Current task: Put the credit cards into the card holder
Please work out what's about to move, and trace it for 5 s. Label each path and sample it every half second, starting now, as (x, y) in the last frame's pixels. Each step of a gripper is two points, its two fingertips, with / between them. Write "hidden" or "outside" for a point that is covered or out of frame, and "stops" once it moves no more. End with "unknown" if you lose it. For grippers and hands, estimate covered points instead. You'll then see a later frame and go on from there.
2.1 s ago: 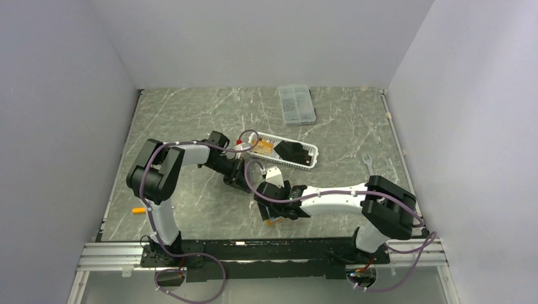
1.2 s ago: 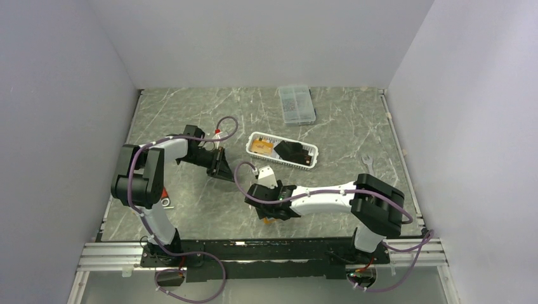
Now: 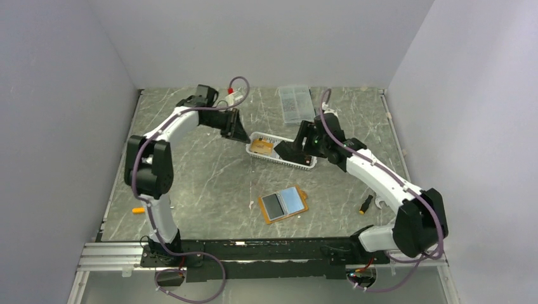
black credit card: (286, 149) (286, 149) (286, 149) (286, 149) (286, 149) (286, 149) (286, 144) (285, 142) (281, 151) (278, 157) (278, 160)
robot's left gripper: (250, 141)/(251, 141) (268, 137)/(272, 136) (273, 139)/(280, 139) (275, 145)/(280, 145) (280, 147)/(280, 147) (280, 146)/(280, 146) (280, 138)/(280, 138) (277, 136)/(277, 136) (273, 142)/(273, 142) (270, 149)/(270, 149) (269, 151)/(269, 151)
robot's right gripper: (293, 145)/(309, 149) (283, 140)/(295, 143) (288, 148)/(295, 150) (292, 151)/(296, 152) (292, 151)/(295, 153) (292, 151)/(298, 155) (294, 134)/(300, 134) (292, 136)/(298, 134) (280, 146)/(283, 144) (280, 150)/(281, 149) (279, 160)/(279, 160)

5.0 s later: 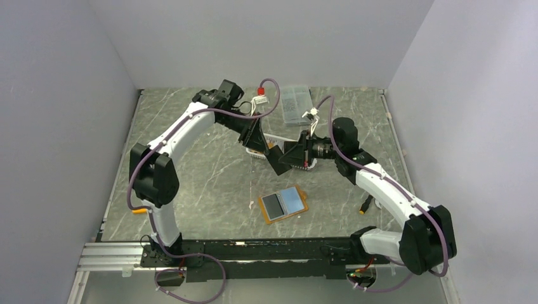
orange card holder: (283, 204) (283, 204) (283, 204) (281, 204) (278, 202) (274, 199) (271, 196) stops
black credit card: (278, 160) (292, 179) (303, 196) (303, 204) (302, 208) (297, 204) stops
robot's left gripper: (269, 151)/(269, 153) (255, 197)/(258, 199) (270, 214)/(272, 219) (274, 216)/(276, 223) (267, 207)/(268, 213) (262, 196)/(263, 204) (256, 185)/(259, 189) (253, 191)/(256, 194) stops
robot's right gripper: (279, 160)/(279, 160) (294, 196)/(294, 196) (306, 198)/(306, 198) (304, 199)/(304, 199) (303, 210)/(303, 210) (300, 200)/(300, 200) (294, 200)/(295, 200) stops

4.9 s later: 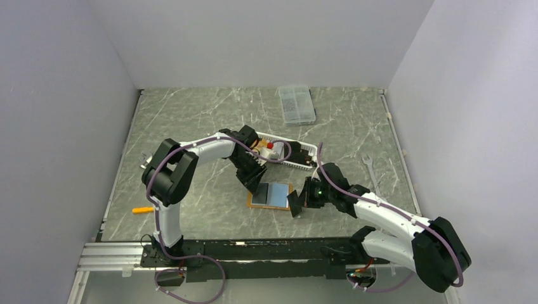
black credit card: (294, 203) (293, 202) (292, 201) (286, 199) (276, 194) (274, 197) (278, 196) (279, 196) (278, 197) (277, 195) (275, 193)
robot's left gripper: (253, 191)/(256, 194) (253, 191)/(256, 194) (253, 191)/(256, 194) (253, 189)/(256, 192) (244, 183)/(247, 186) (251, 179)/(252, 185) (253, 187)/(252, 193) stops
robot's right gripper: (295, 203)/(296, 203) (294, 203)/(294, 203) (293, 201)/(294, 201) (286, 198)/(287, 198) (276, 195)/(276, 195) (275, 195)/(275, 195) (278, 195)/(278, 195) (279, 197)/(279, 197) (278, 197)/(279, 197) (277, 195)/(277, 195) (275, 192)/(275, 192)

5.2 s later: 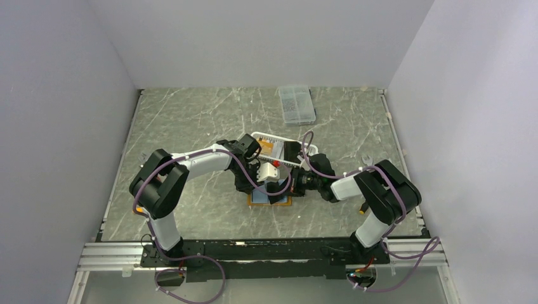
robot's left gripper: (250, 190)/(250, 193) (250, 190)/(250, 193) (250, 190)/(250, 193) (250, 190)/(250, 193) (248, 194)/(248, 196) (244, 185)/(245, 187) (242, 173)/(243, 175) (238, 172)/(239, 174) (236, 170)/(237, 172) stops
robot's right gripper: (275, 191)/(275, 191) (273, 190)/(273, 190) (272, 190)/(272, 190) (271, 192)/(274, 193) (262, 191)/(274, 194) (255, 192)/(275, 193) (255, 196)/(278, 195) (260, 201)/(284, 196) stops

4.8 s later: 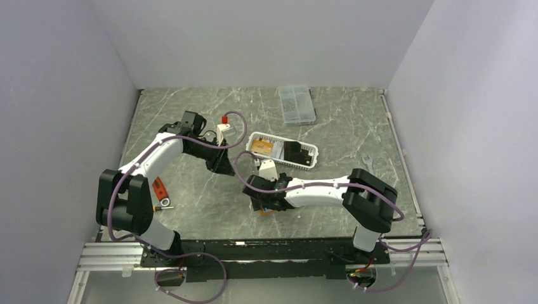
orange card holder: (277, 198) (279, 199) (280, 199) (280, 199) (280, 199) (275, 196) (270, 187) (264, 183) (265, 186) (266, 190) (268, 193)
robot's left gripper: (234, 172)/(235, 174) (233, 171)/(234, 173) (232, 168)/(233, 170) (233, 171)/(234, 173) (244, 183)/(245, 184) (246, 183)/(247, 185) (241, 176)/(242, 177) (244, 174)/(245, 175) (248, 181)/(248, 182) (255, 187)/(255, 188) (263, 185)/(264, 186)
robot's right gripper: (260, 202)/(282, 196) (264, 201)/(272, 199) (264, 201)/(288, 193) (291, 190)/(315, 189) (286, 190)/(302, 193) (284, 197)/(290, 200) (280, 187)/(280, 187) (275, 181)/(275, 181) (273, 180)/(273, 180) (269, 192)/(269, 192) (263, 197)/(270, 202)

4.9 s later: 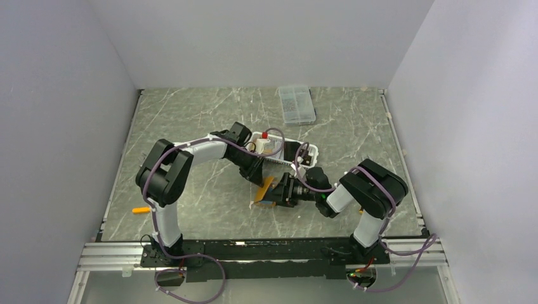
orange card holder: (267, 192) (271, 194) (272, 193) (272, 194) (271, 194) (269, 193) (270, 193) (272, 194) (278, 193) (282, 193) (282, 194)
robot's left gripper: (263, 185)/(263, 186) (264, 191)/(265, 192) (263, 192)/(263, 192) (263, 188)/(263, 189) (266, 186)/(266, 186) (265, 187)/(265, 188) (263, 189)/(264, 189) (261, 191)/(261, 191) (259, 193)/(259, 193) (273, 195)/(273, 195) (277, 191)/(277, 191)
robot's right gripper: (264, 198)/(270, 202) (264, 196)/(280, 200) (280, 199)/(299, 200) (289, 199)/(305, 197) (280, 197)/(294, 191) (276, 193)/(285, 189) (278, 186)/(279, 186) (289, 186)/(289, 186) (295, 188)/(303, 191) (298, 189)/(307, 193) (300, 185)/(311, 191)

